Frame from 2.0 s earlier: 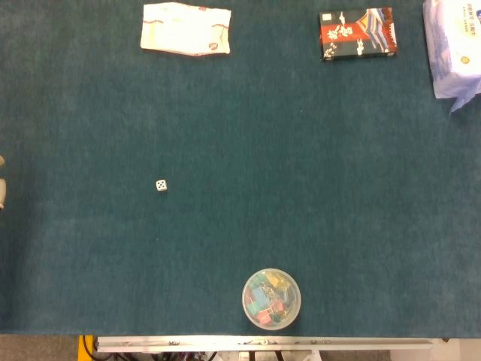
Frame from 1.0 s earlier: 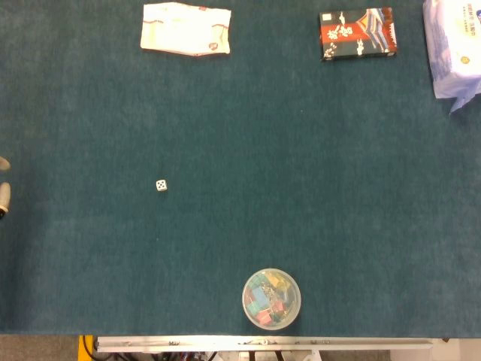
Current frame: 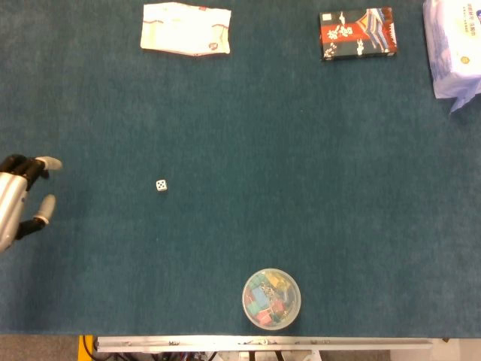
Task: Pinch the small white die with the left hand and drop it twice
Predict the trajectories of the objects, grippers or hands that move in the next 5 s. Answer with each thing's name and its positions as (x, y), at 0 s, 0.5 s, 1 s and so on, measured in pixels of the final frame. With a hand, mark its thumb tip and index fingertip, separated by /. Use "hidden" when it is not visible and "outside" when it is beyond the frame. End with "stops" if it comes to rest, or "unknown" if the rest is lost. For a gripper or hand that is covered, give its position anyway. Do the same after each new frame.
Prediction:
small white die: (162, 185) (162, 185) (162, 185) (162, 185) (162, 185) (162, 185) (162, 185) (162, 185) (161, 183) (161, 180) (161, 174)
left robot hand: (51, 196)/(60, 166) (70, 190)/(95, 186) (89, 195)/(112, 196) (118, 195)/(140, 194) (138, 196)/(160, 196) (146, 194)/(168, 195) (148, 193)/(169, 195) (146, 193)/(166, 197) (144, 192)/(164, 195) (142, 188)/(161, 189) (141, 181)/(160, 184)

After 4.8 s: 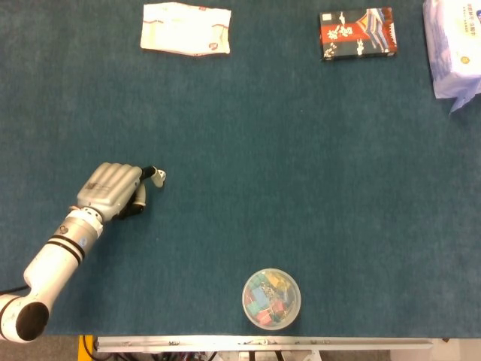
small white die: (161, 176) (161, 171) (161, 169) (162, 167) (162, 165) (162, 165) (162, 165) (163, 165) (168, 165) (173, 165) (176, 165)
left robot hand: (141, 183)/(160, 186) (141, 178)/(159, 180) (144, 174)/(161, 177) (146, 171)/(162, 174) (143, 172)/(159, 173) (133, 169)/(147, 172) (136, 167)/(150, 170) (140, 166)/(155, 169) (146, 166)/(161, 169) (153, 165)/(169, 169) (155, 162)/(170, 163)

